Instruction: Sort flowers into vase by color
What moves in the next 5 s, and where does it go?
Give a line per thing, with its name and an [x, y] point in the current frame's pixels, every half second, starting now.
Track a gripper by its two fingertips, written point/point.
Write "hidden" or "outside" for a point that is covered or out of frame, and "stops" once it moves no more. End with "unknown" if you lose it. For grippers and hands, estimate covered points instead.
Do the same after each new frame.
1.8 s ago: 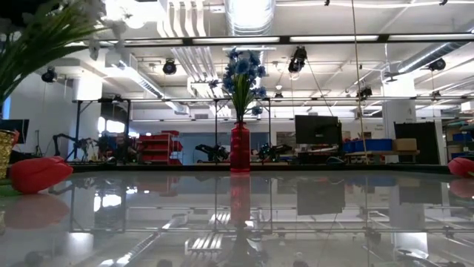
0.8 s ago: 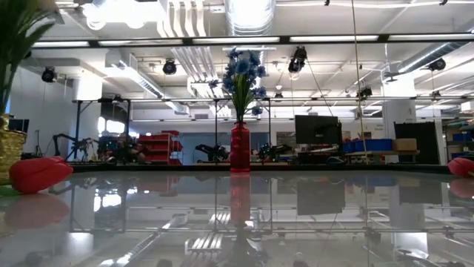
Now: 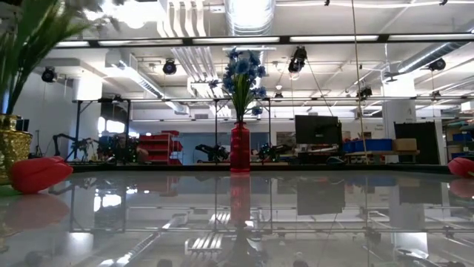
red tulip: [465, 168] [465, 168] [465, 168] [465, 168] [465, 168] [465, 168] [412, 115] [359, 63] [306, 10] [278, 26] [272, 33]
robot's left gripper: outside outside outside outside outside outside outside outside outside outside [181, 16]/[182, 14]
robot's right gripper: outside outside [335, 17]/[349, 29] [415, 100]/[439, 101] [445, 137]/outside outside outside [376, 117]/[376, 117] [301, 15]/[301, 15] [275, 15]/[275, 15] [271, 37]/[271, 37]

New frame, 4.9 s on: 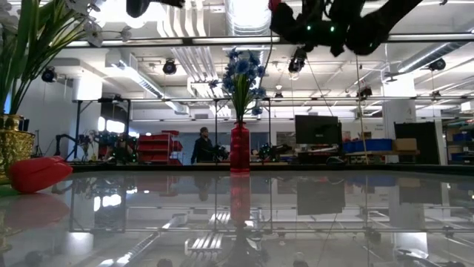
red tulip: [272, 31] [272, 42] [267, 45] [258, 48] [248, 63] [241, 59] [236, 64] stops
yellow tulip: [21, 52] [21, 52] [21, 52] [21, 52] [21, 52] [21, 52] [21, 52] [21, 52] [21, 52] [23, 51] [31, 48]
robot's left gripper: [182, 5]/[183, 2] [183, 37]/[184, 35] [190, 49]/[192, 47] [189, 56]/[191, 54] [184, 52]/[186, 50] [182, 49]/[183, 47] [182, 49]/[183, 47] [168, 38]/[169, 36] [170, 13]/[170, 10] outside outside
robot's right gripper: [271, 34]/[271, 34] [269, 49]/[269, 49] [264, 48]/[264, 48] [256, 54]/[256, 54] [247, 69]/[247, 69] [243, 56]/[243, 56] [239, 68]/[239, 69] [243, 72]/[245, 78] [243, 79]/[245, 82] [260, 36]/[264, 44] [271, 4]/[278, 19]

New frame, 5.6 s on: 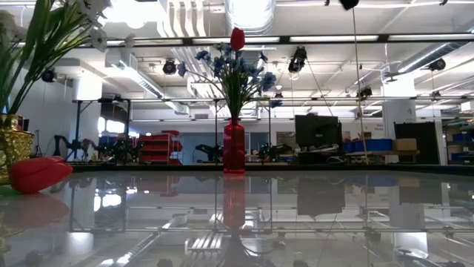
red tulip: [34, 177] [34, 177] [34, 177] [62, 116] [104, 24] hidden hidden hidden [266, 24] [266, 21] [253, 31]
yellow tulip: [33, 48] [52, 47] [61, 50] stops
robot's left gripper: outside outside outside outside outside outside outside outside [187, 8]/outside [199, 53]/[205, 46] [197, 64]/[203, 58]
robot's right gripper: outside outside outside outside outside outside outside outside [266, 15]/[266, 15] outside [254, 18]/[254, 18]

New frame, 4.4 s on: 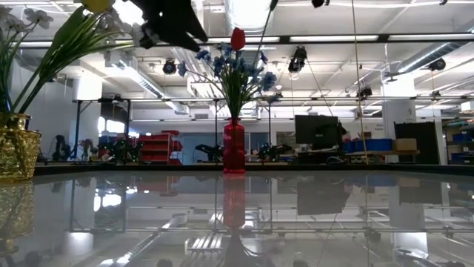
red tulip: [268, 19] [256, 29] [244, 39] [239, 41] [236, 45] [236, 45] [238, 48] [237, 48] [236, 58] [240, 68] [244, 72]
yellow tulip: [60, 48] [60, 48] [60, 48] [60, 48] [64, 50] [68, 54] [68, 55] [66, 53] [62, 50] stops
robot's left gripper: [200, 49]/[206, 40] [198, 62]/[205, 56] [193, 74]/[200, 68] [206, 100]/[213, 95] [215, 115]/[223, 111] [213, 113]/[222, 110] [217, 110]/[225, 105] [214, 110]/[222, 106] [212, 94]/[220, 89] [193, 54]/[200, 47] [163, 27]/[167, 19]
robot's right gripper: outside [259, 11]/[259, 11] [242, 35]/[242, 35] [238, 38]/[238, 38] [235, 41]/[235, 41] [235, 43]/[235, 43] [240, 48]/[240, 48] [237, 43]/[237, 43] [235, 53]/[235, 53] [234, 67]/[234, 68] [234, 47]/[237, 56]

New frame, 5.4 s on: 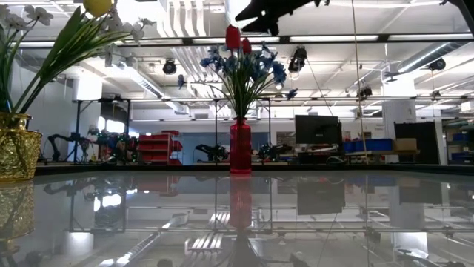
yellow tulip: [61, 50] [61, 50] [61, 50] [61, 50] [61, 50] [71, 55] [83, 62] [95, 68] [104, 72] [114, 76] [123, 79]
yellow glass vase with white flowers: [18, 148] [18, 148] [18, 148] [18, 148] [18, 148] [26, 149] [35, 149] [45, 150] [59, 151] [74, 151] [88, 152]
robot's left gripper: outside outside outside outside outside outside outside [1, 136]/[8, 138] [62, 127]/[67, 129] [69, 70]/[71, 64] outside
robot's right gripper: [238, 24]/[243, 34] [249, 0]/[254, 13] outside/[267, 12] [261, 0]/[268, 14] [261, 1]/[268, 14] [261, 1]/[268, 14] [261, 1]/[269, 14] [262, 3]/[269, 16] [265, 8]/[272, 20] outside/[273, 6] outside

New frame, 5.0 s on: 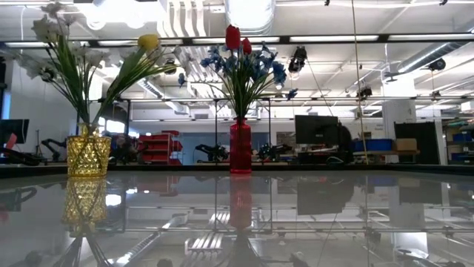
robot's left gripper: outside outside outside outside outside [59, 44]/[58, 43] [74, 96]/[73, 95] [70, 60]/[69, 59] [79, 67]/[78, 67] [71, 43]/[70, 43] [72, 49]/[71, 49]
robot's right gripper: outside outside outside outside outside [300, 29]/[300, 31] [337, 50]/[336, 53] [357, 74]/[355, 77] [374, 77]/[372, 80] stops

